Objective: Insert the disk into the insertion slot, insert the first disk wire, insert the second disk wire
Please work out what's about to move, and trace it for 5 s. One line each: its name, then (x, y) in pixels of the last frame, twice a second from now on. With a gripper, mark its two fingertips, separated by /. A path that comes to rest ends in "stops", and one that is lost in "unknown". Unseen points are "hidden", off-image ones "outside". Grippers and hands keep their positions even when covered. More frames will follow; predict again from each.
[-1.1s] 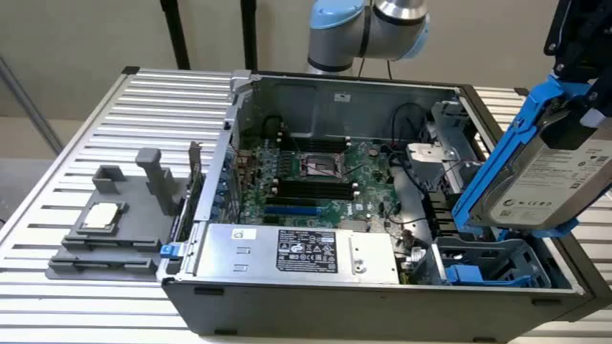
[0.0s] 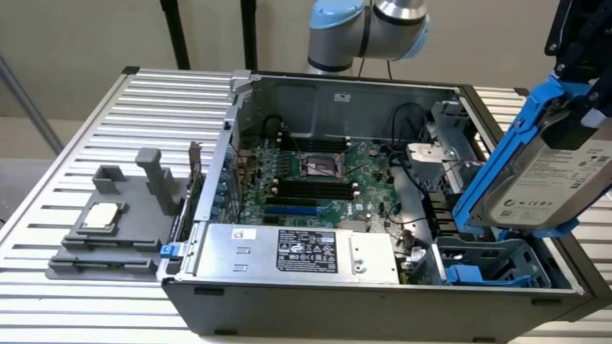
hard disk in blue caddy: (542, 165) (539, 171) (537, 177) (534, 183) (531, 189) (528, 195) (525, 201) (523, 204) (522, 206) stops
gripper: (546, 120)/(562, 139) (548, 125)/(564, 144) (542, 134)/(557, 153) (537, 142)/(551, 161) (532, 150)/(546, 169) (528, 158)/(541, 177) (526, 163)/(539, 182) (526, 167)/(538, 186) (523, 170)/(535, 189) stops

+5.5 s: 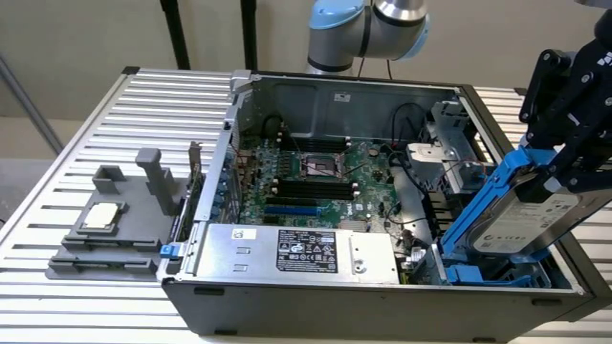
hard disk in blue caddy: (519, 208) (519, 210) (518, 212) (516, 213) (515, 215) (514, 216) (512, 218) (511, 220) (509, 221) (501, 232) (491, 246)
gripper: (520, 173)/(531, 193) (519, 174)/(531, 194) (520, 177)/(531, 198) (518, 180)/(530, 200) (517, 181)/(528, 201) (516, 182)/(527, 202) (514, 184)/(526, 204) (513, 186)/(524, 207) (511, 189)/(522, 209) (509, 191)/(520, 211) (507, 191)/(519, 213)

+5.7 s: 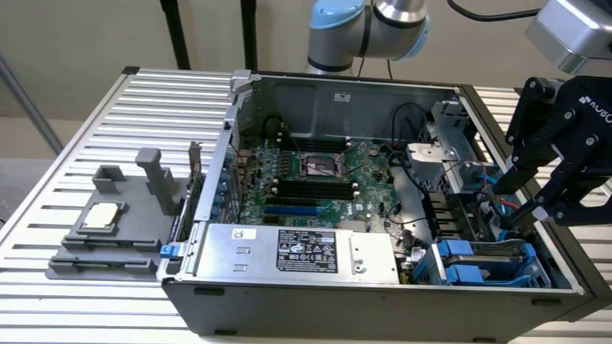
gripper: (505, 189)/(521, 217) (505, 189)/(521, 217) (506, 189)/(521, 217) (506, 188)/(521, 217) (522, 192)/(538, 220) (531, 197)/(548, 224) (535, 200)/(552, 226) (532, 202)/(548, 228) (525, 204)/(540, 229) (520, 208)/(534, 232) (514, 209)/(527, 233)

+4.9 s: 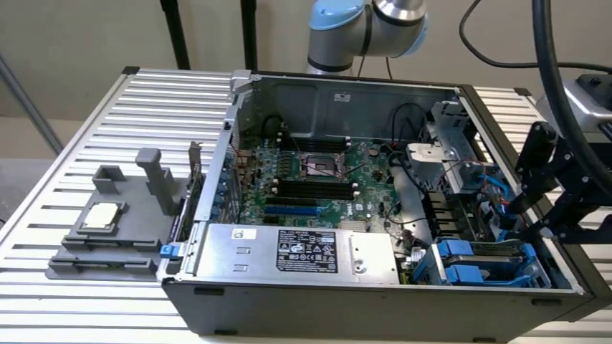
gripper: (515, 209)/(529, 233) (508, 207)/(521, 231) (503, 204)/(520, 233) (499, 203)/(519, 236) (503, 211)/(524, 246) (509, 225)/(532, 262) (510, 226)/(533, 263) (512, 224)/(534, 261) (512, 223)/(534, 259) (511, 221)/(534, 257) (509, 218)/(529, 254)

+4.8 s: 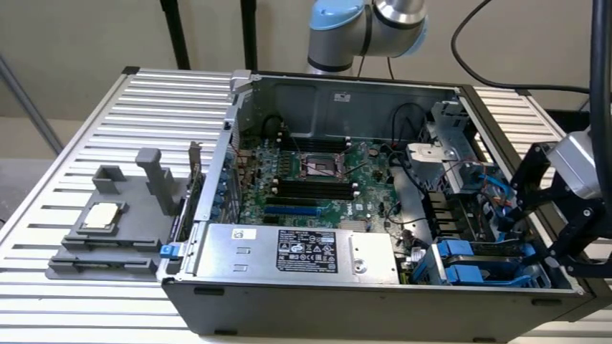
gripper: (510, 220)/(531, 256) (507, 214)/(527, 250) (506, 212)/(526, 248) (509, 214)/(529, 251) (513, 218)/(533, 255) (514, 218)/(533, 254) (515, 225)/(528, 249) (513, 225)/(526, 249) (513, 227)/(525, 248) (516, 232)/(522, 243) (516, 232)/(522, 243)

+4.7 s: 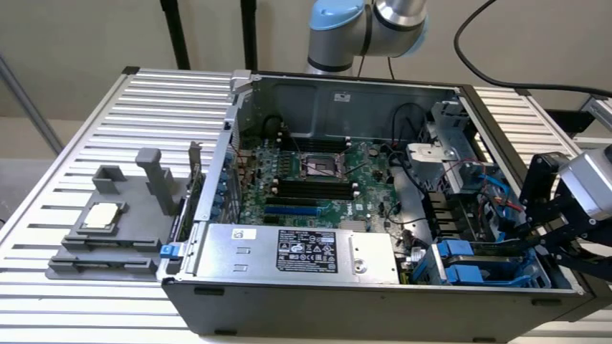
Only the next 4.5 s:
gripper: (516, 232)/(522, 243) (516, 232)/(522, 243) (518, 234)/(521, 240) (510, 233)/(513, 238) (495, 234)/(498, 239) (492, 237)/(495, 242) (494, 239)/(497, 245) (495, 239)/(498, 244) stops

